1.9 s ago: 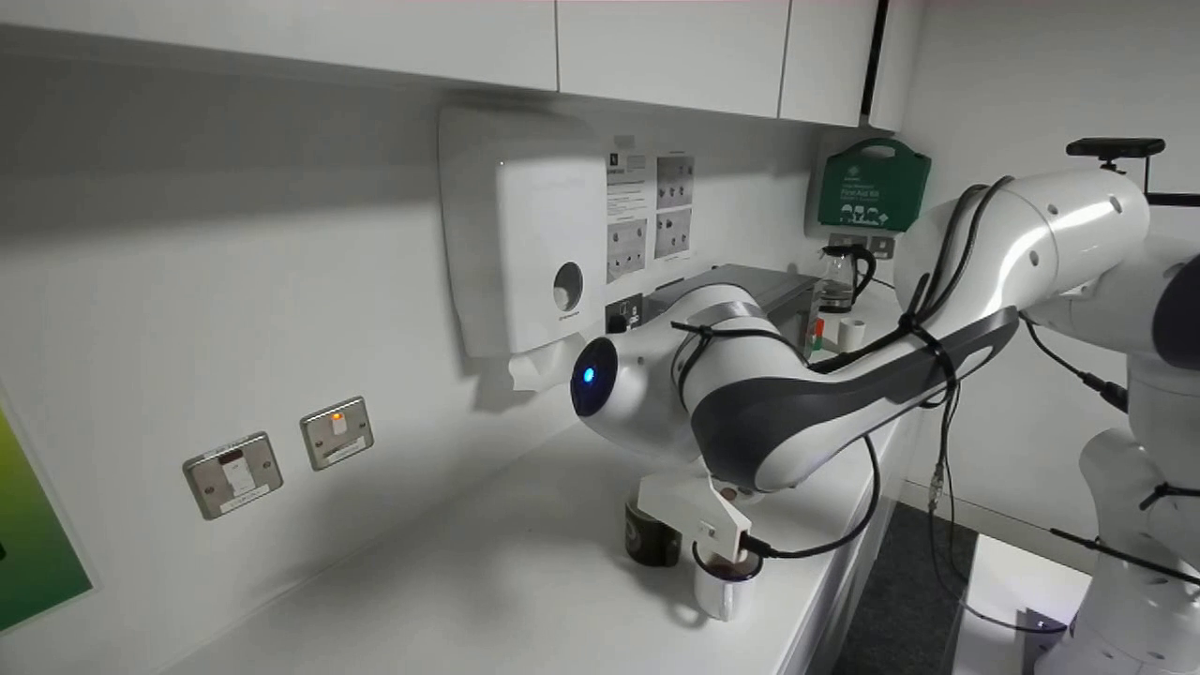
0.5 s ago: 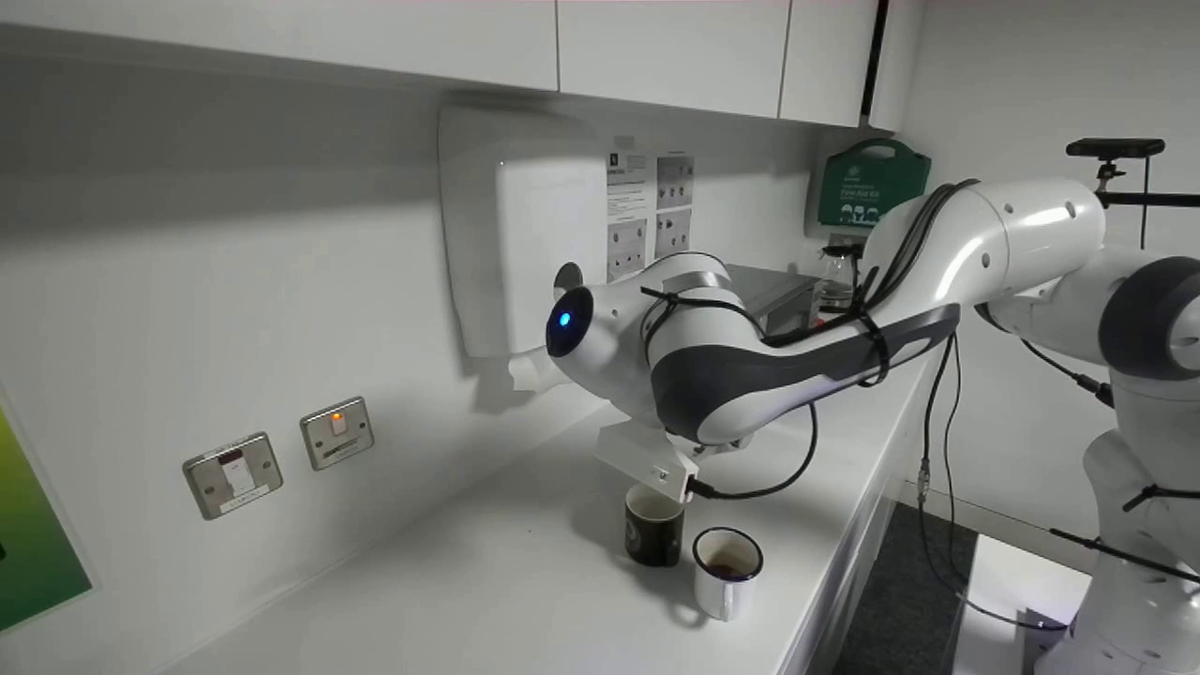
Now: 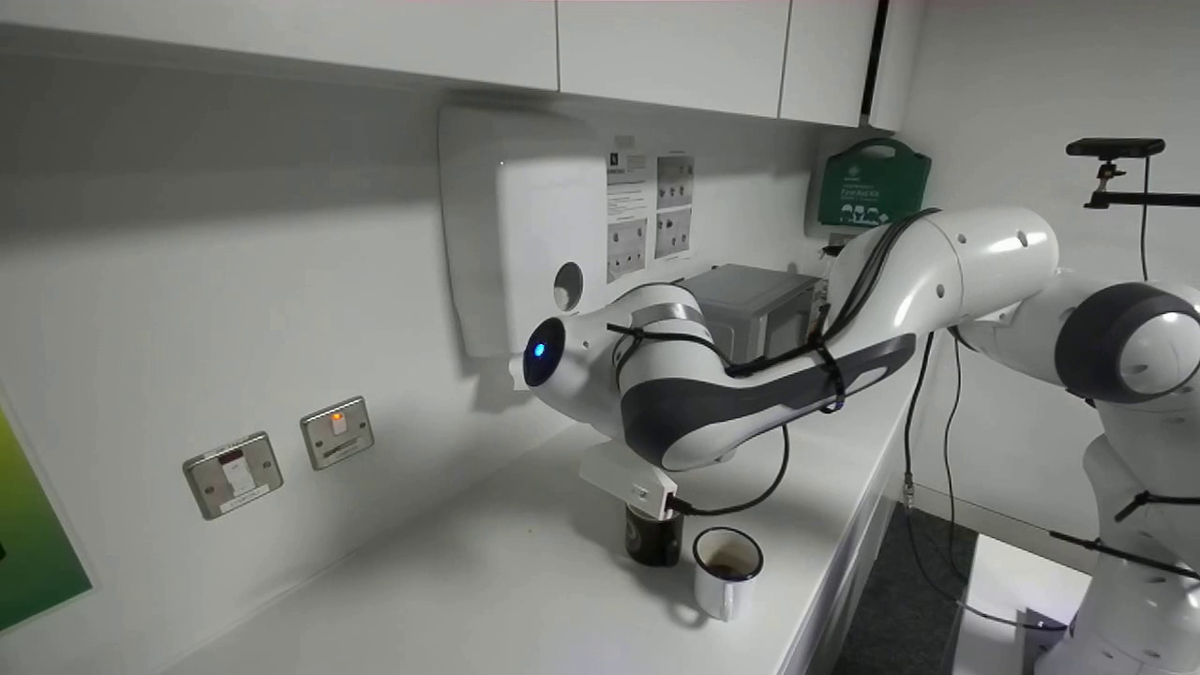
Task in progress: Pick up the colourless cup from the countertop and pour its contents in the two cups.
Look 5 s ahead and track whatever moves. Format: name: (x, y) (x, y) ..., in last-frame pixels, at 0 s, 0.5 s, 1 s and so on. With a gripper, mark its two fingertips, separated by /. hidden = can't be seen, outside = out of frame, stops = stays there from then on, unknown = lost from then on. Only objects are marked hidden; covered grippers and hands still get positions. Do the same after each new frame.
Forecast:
clear plastic cup: hidden hidden hidden (713, 444) (711, 446) (704, 437) (697, 427) (693, 422) stops

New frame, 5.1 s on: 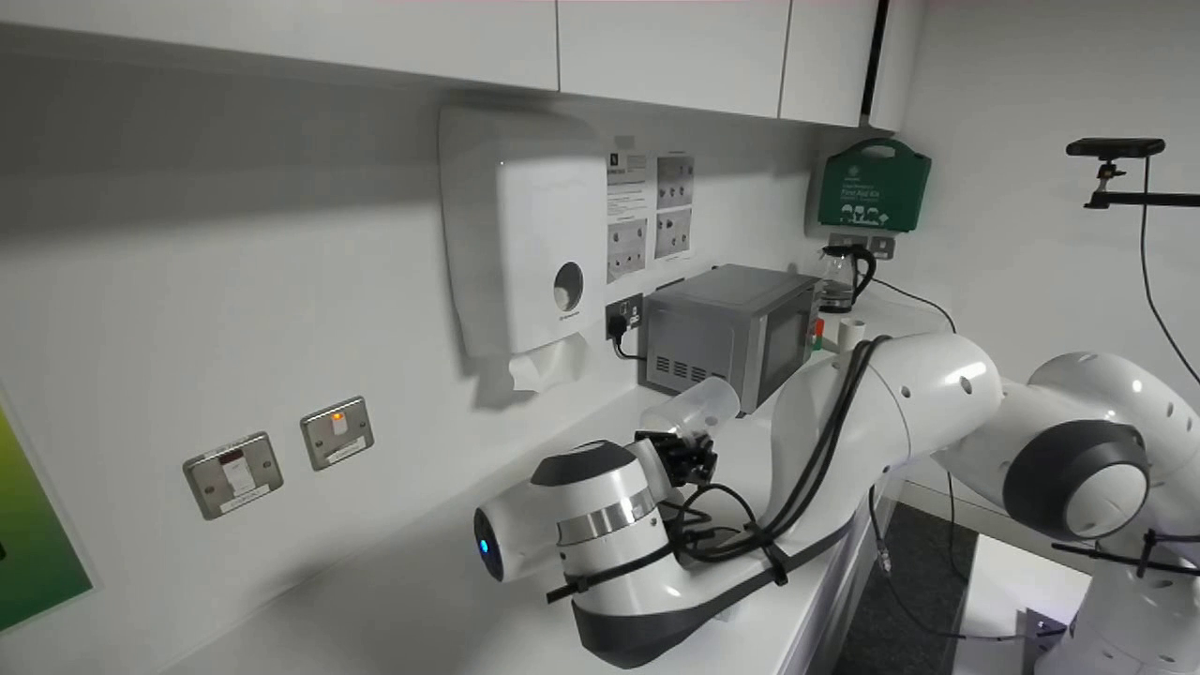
clear plastic cup: (690, 412) (690, 411) (690, 411) (690, 410) (691, 408) (697, 402) (682, 418) (660, 442) (645, 476) (634, 512) (622, 548)
gripper: (710, 441)/(707, 439) (710, 439)/(706, 438) (710, 439)/(706, 437) (710, 439)/(706, 437) (710, 437)/(707, 435) (713, 424)/(709, 423) (696, 435)/(692, 434) (676, 452)/(673, 450) (667, 475)/(663, 474) (660, 516)/(656, 514) (655, 549)/(650, 548)

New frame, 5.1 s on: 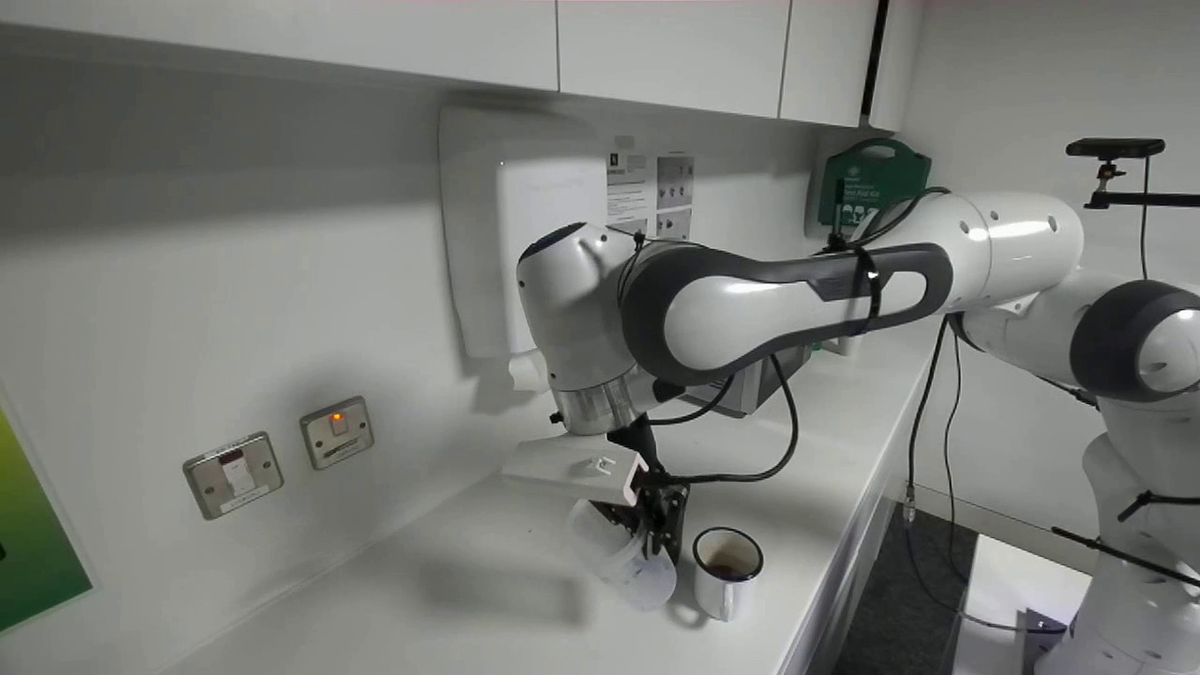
clear plastic cup: (621, 553) (616, 573) (629, 586) (647, 596) (637, 595) (620, 591) (602, 587) (601, 592) (601, 598) stops
gripper: (653, 553)/(649, 552) (651, 573)/(646, 572) (664, 576)/(659, 575) (688, 582)/(682, 582) (675, 592)/(670, 591) (648, 581)/(643, 581) (641, 584)/(636, 583) (644, 590)/(639, 590) (642, 600)/(637, 600) (661, 596)/(620, 595) (684, 573)/(611, 568)

